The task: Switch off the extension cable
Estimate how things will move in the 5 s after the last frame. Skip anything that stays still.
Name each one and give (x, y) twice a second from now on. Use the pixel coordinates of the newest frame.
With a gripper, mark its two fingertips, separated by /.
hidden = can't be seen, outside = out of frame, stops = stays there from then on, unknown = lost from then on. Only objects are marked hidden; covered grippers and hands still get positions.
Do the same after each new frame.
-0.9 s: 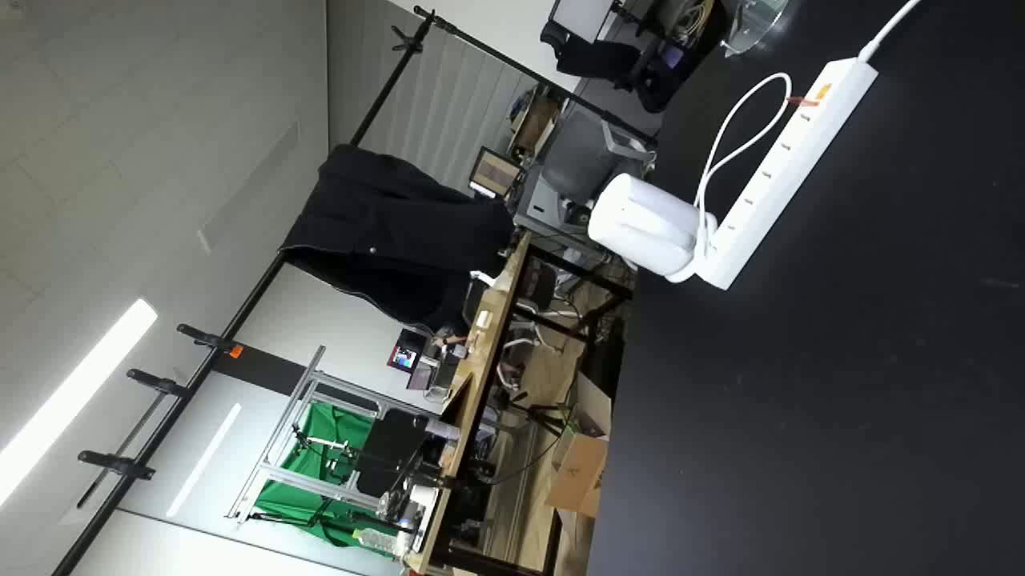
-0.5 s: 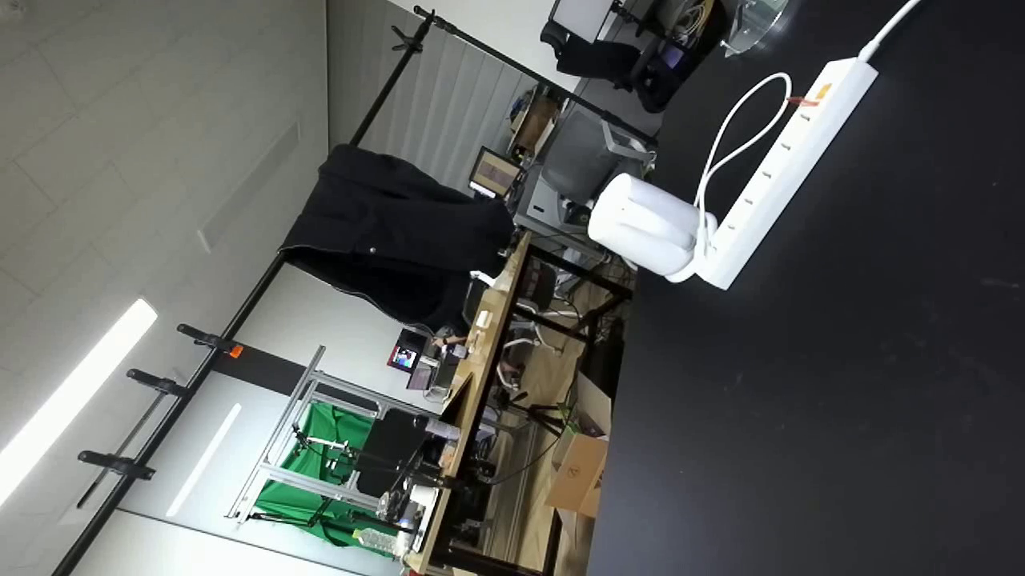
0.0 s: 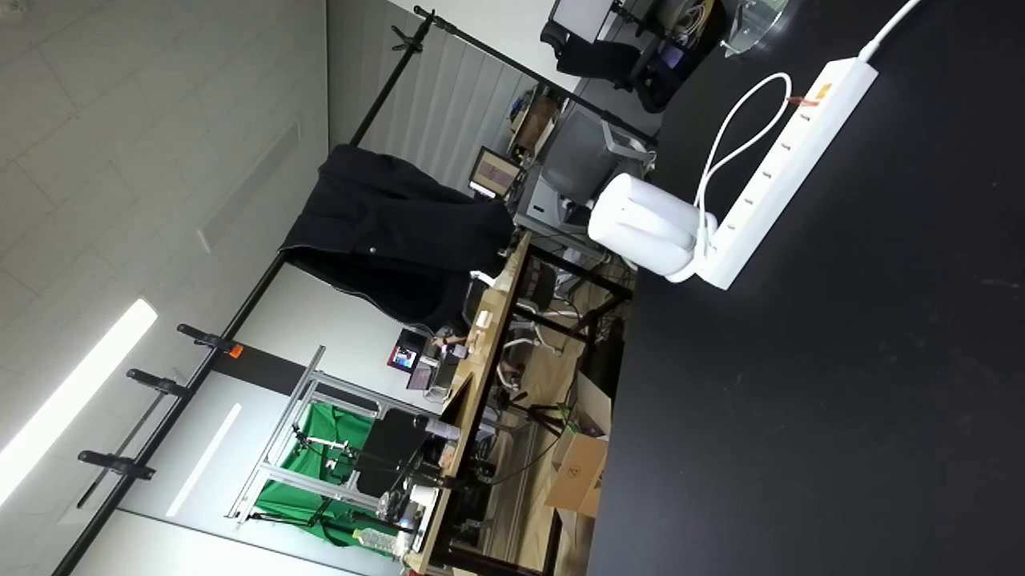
black robot gripper: outside outside outside (694, 68)/(685, 79) (689, 74)/(684, 80) (693, 65)/(688, 71) (748, 58)/(744, 64) (779, 64)/(774, 70) (798, 71)/(793, 78) (807, 73)/(802, 80) (813, 78)/(809, 85)

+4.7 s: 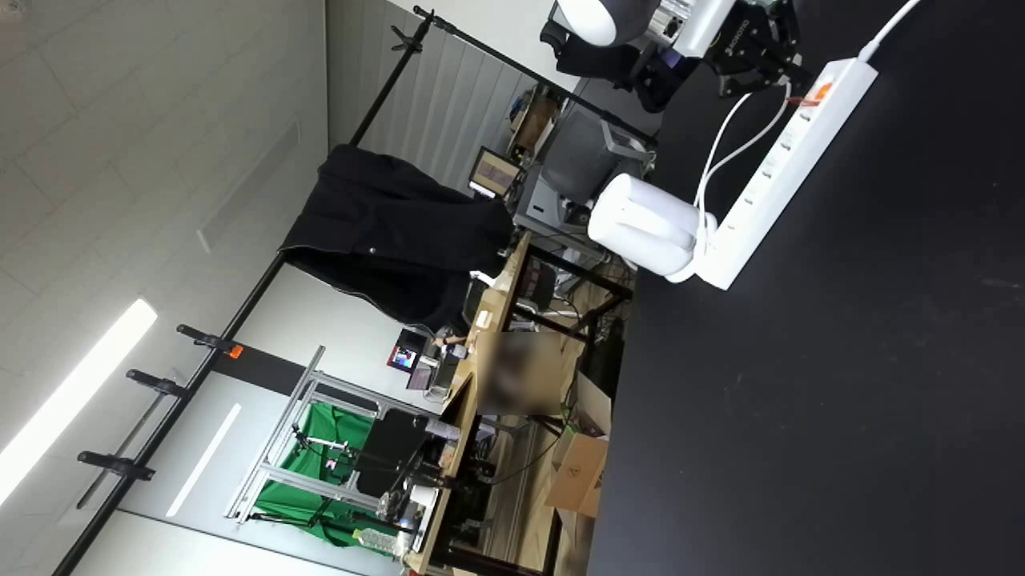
black robot gripper: (810, 75)/(806, 82) (816, 81)/(811, 87) (822, 86)/(817, 93) (823, 88)/(818, 95) (824, 90)/(819, 97) (824, 93)/(819, 99) (823, 96)/(818, 102) (823, 99)/(819, 106) (825, 92)/(820, 99) (828, 91)/(823, 98) (785, 78)/(780, 86)

